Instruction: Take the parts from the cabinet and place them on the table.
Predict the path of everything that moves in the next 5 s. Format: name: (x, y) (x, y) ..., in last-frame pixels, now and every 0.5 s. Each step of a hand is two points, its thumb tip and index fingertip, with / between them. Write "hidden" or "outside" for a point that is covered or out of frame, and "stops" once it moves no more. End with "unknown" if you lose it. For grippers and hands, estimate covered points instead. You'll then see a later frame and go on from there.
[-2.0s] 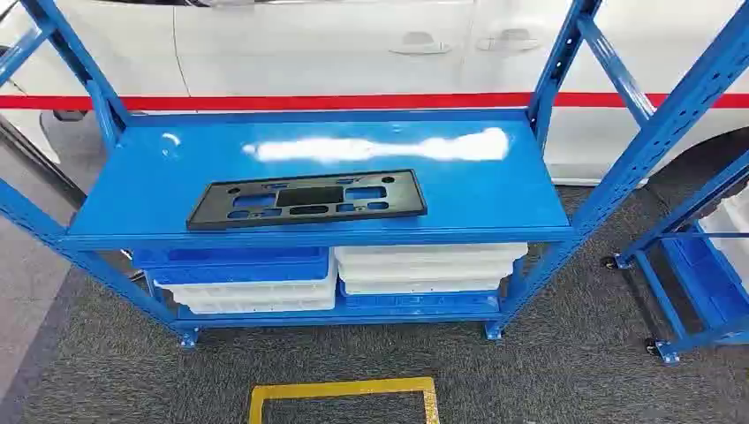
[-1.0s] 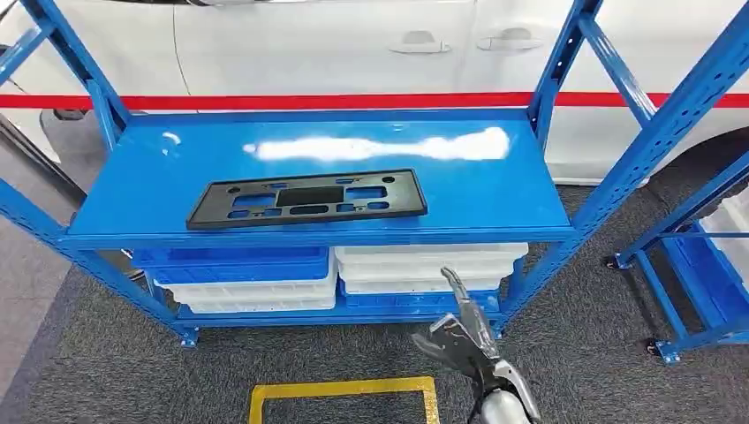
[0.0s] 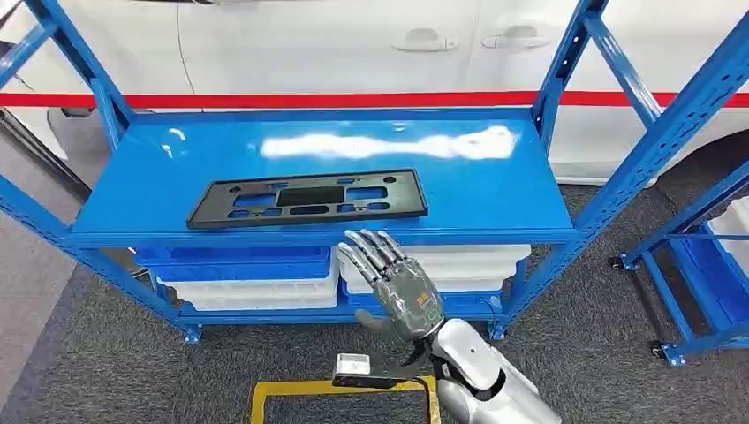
black license plate bracket: (308, 199) (345, 198) (344, 207) (362, 220) (366, 238) (362, 257) (371, 272) (367, 277) (363, 282) stops
right robot hand: (357, 314)/(339, 245) (401, 319)/(379, 276) (398, 314)/(370, 279) (400, 315)/(370, 271) (404, 315)/(373, 268) (411, 315)/(381, 266) (410, 317)/(378, 268) (410, 316)/(384, 274) (411, 315)/(390, 279) (409, 313)/(392, 283) (405, 311)/(388, 285)

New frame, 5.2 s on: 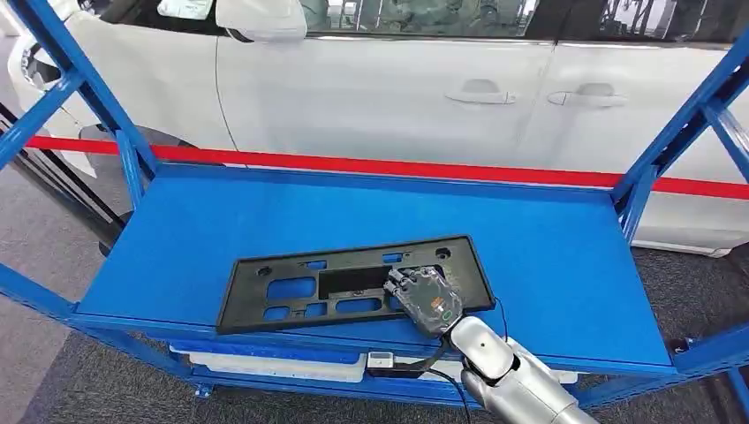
black license plate bracket: (357, 283) (334, 317) (434, 297) (499, 255) (466, 278) (447, 299) (430, 310) (416, 310) (406, 305) stops
right robot hand: (404, 310)/(386, 286) (410, 335)/(393, 308) (445, 344)/(450, 313) (462, 343)/(484, 322) (453, 360)/(474, 335) (448, 377)/(465, 346) (445, 381)/(455, 346) (441, 380)/(447, 343) (437, 376)/(441, 337) stops

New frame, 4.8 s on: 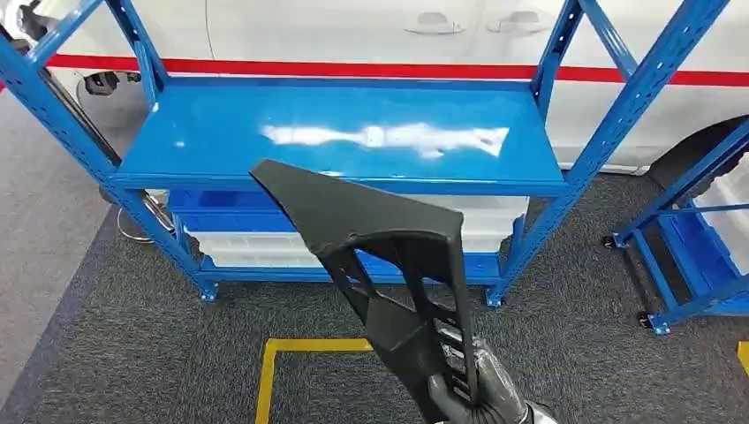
black license plate bracket: (406, 306) (405, 309) (405, 307) (405, 308) (405, 308) (406, 308) (406, 307) (420, 310) (481, 318) (488, 316) (486, 324)
right robot hand: (435, 378)/(441, 338) (437, 379)/(441, 340) (434, 379)/(440, 340) (436, 379)/(441, 340) (437, 379)/(441, 340) (436, 379)/(441, 340) (434, 379)/(440, 340) (442, 384)/(451, 346) (472, 401)/(496, 369) (480, 401)/(504, 370) (478, 410)/(506, 380)

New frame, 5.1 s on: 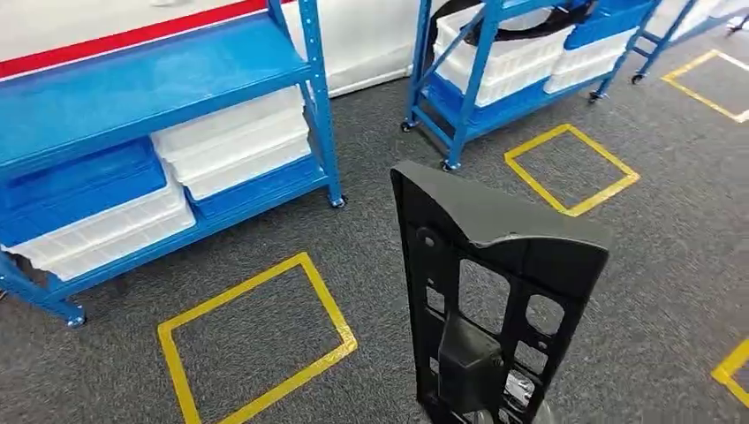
black license plate bracket: (486, 327) (477, 320) (476, 321) (481, 317) (473, 323) (473, 319) (472, 319) (485, 318) (497, 318) (510, 317) (513, 317)
right robot hand: (477, 412)/(506, 383) (474, 404)/(500, 373) (473, 403)/(499, 373) (477, 402)/(503, 372) (469, 408)/(496, 376) (470, 402)/(497, 371) (467, 402)/(495, 371) (477, 403)/(506, 374) (487, 405)/(516, 376) (497, 406)/(527, 378) (498, 406)/(528, 378)

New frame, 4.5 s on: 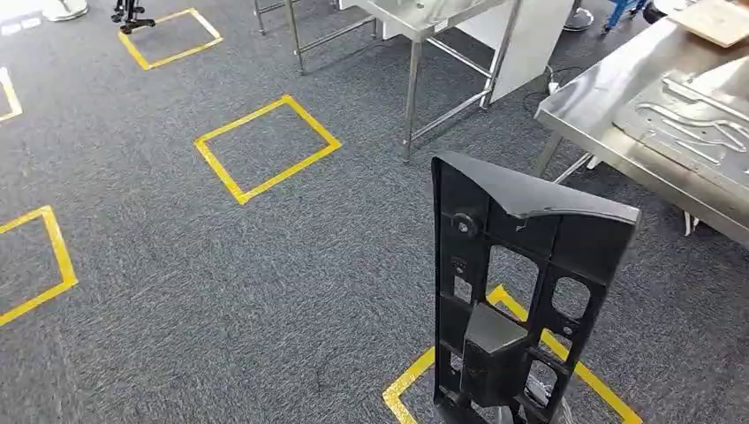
black license plate bracket: (510, 317) (513, 317) (516, 316) (511, 316) (500, 314) (489, 314) (484, 313) (480, 316) stops
right robot hand: (497, 406)/(527, 378) (498, 406)/(528, 378) (499, 406)/(530, 378) (497, 406)/(527, 378) (491, 405)/(521, 376) (485, 405)/(514, 375) (482, 405)/(511, 374) stops

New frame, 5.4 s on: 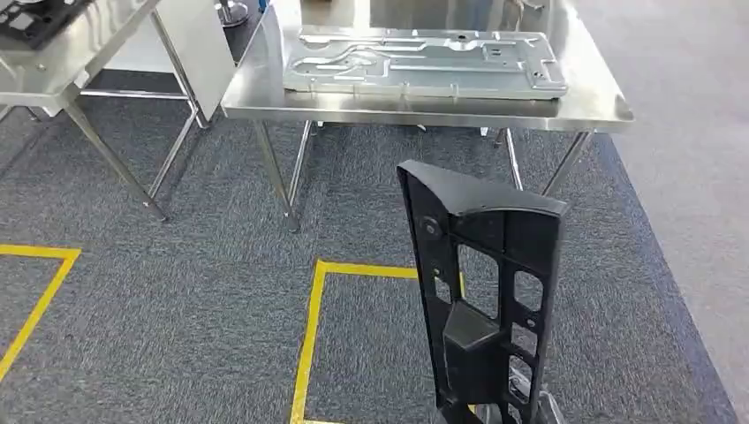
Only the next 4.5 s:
black license plate bracket: (481, 317) (476, 324) (480, 323) (481, 322) (482, 323) (484, 321) (486, 320) (485, 318) (483, 305) (482, 246)
right robot hand: (482, 408)/(510, 374) (496, 399)/(506, 367) (499, 399)/(509, 367) (501, 397)/(512, 364) (503, 399)/(513, 366) (502, 400)/(514, 367) (495, 406)/(515, 374) (489, 410)/(516, 377) (484, 396)/(516, 364) (483, 314)/(513, 290)
human hand on the left: outside outside outside outside outside outside (397, 20)/(401, 27) (403, 22)/(407, 30) (408, 26)/(412, 34) (408, 32)/(411, 40)

